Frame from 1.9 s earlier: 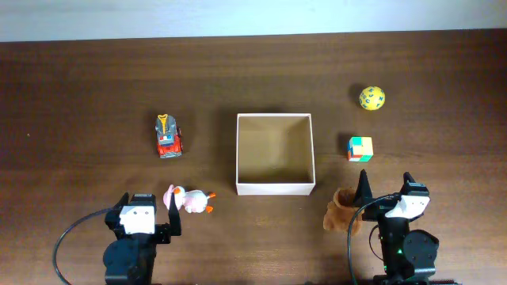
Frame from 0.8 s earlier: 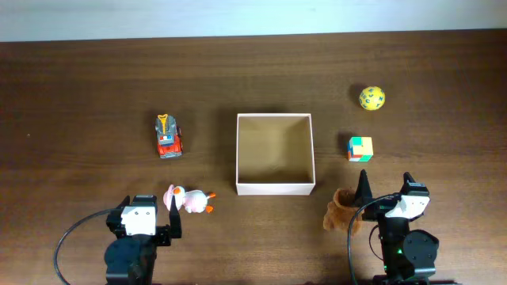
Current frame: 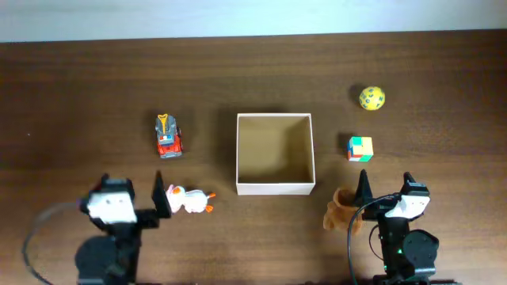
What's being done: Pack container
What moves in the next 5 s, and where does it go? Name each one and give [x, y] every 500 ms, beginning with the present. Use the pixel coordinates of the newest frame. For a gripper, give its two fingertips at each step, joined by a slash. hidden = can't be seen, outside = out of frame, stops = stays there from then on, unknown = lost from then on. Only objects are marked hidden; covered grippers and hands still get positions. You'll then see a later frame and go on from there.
robot's left gripper: [111, 180]/[158, 176] [106, 124]/[154, 119] [115, 92]/[162, 89] [125, 83]/[162, 74] [134, 102]/[171, 96] [136, 104]/[170, 101] [142, 117]/[177, 115] [144, 128]/[179, 126] [152, 126]/[186, 126] [153, 127]/[186, 125] [155, 135]/[186, 133]

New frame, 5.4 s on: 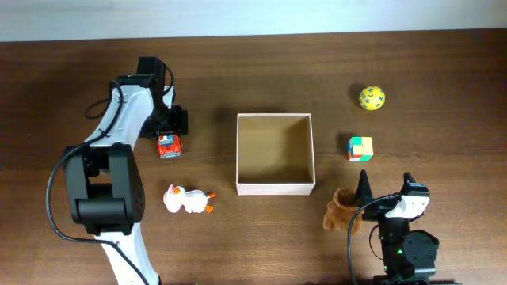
red and grey toy truck: [169, 136] [169, 136] [169, 136] [170, 137] [165, 120] [164, 98] [190, 96] [219, 109] [247, 122] [258, 128] [258, 131]
robot's left gripper: [157, 135]/[184, 133] [158, 135]/[181, 133] [160, 135]/[179, 133] [161, 136]/[178, 134] [157, 122]/[175, 120] [155, 97]/[174, 94] [182, 92]/[201, 90] [223, 106]/[242, 108] [246, 116]/[265, 120] [249, 117]/[268, 121] [251, 122]/[270, 124]

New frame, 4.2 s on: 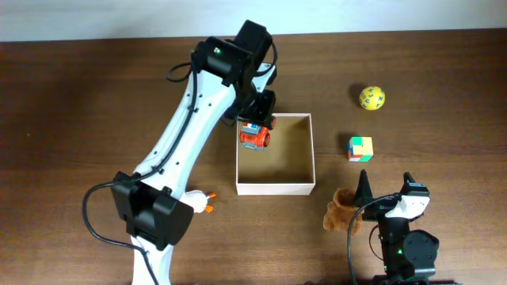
red and grey toy truck: [258, 127] [258, 129] [258, 132] [256, 133] [257, 133] [257, 132] [256, 133] [255, 136] [255, 137] [257, 142] [257, 142]
robot's left gripper: [249, 118]/[268, 122] [251, 121]/[270, 124] [250, 124]/[269, 127] [248, 129]/[267, 131] [252, 128]/[270, 131] [250, 130]/[268, 132] [248, 130]/[266, 132] [247, 133]/[265, 134] [246, 133]/[266, 134] [245, 133]/[266, 134] [251, 112]/[268, 114]

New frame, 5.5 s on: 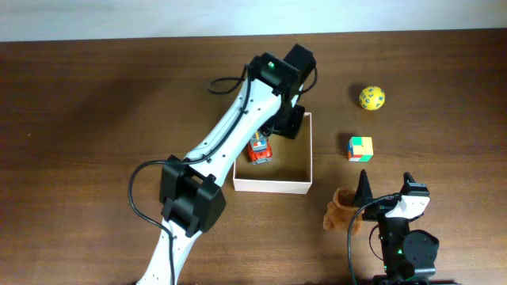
robot's left gripper: [274, 132]/[290, 136] [270, 148]/[285, 152] [265, 151]/[281, 155] [260, 149]/[276, 154] [264, 118]/[286, 124] [213, 86]/[243, 90] [136, 66]/[177, 65] [126, 89]/[163, 86] [150, 107]/[184, 106] [150, 131]/[183, 130] [160, 179]/[191, 174]

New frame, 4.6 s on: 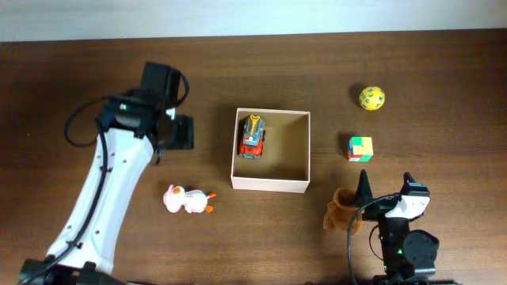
white and pink toy duck: [189, 199] [189, 199] [189, 199] [189, 199] [190, 200] [193, 199] [199, 186] [215, 146] [234, 122] [248, 120] [252, 123]
robot's left gripper: [150, 141]/[183, 140] [162, 185]/[191, 178] [173, 216]/[190, 202] [181, 205]/[193, 187] [185, 206]/[196, 188] [193, 198]/[193, 198] [198, 175]/[199, 175] [200, 137]/[200, 137] [229, 114]/[230, 114] [242, 113]/[242, 113] [250, 119]/[250, 119]

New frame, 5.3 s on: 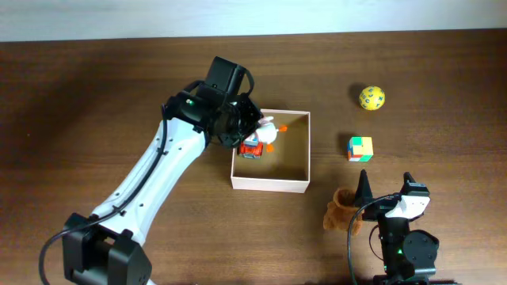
white and pink toy duck: [260, 128] [261, 136] [266, 147] [259, 152] [257, 160] [257, 170] stops
robot's left gripper: [257, 125]/[257, 125] [260, 131]/[260, 131] [263, 142]/[264, 142] [260, 148]/[260, 148] [259, 156]/[259, 156] [257, 168]/[257, 169] [255, 166]/[253, 173] [250, 156]/[248, 169] [258, 73]/[267, 101] [136, 40]/[177, 57] [115, 43]/[158, 54]

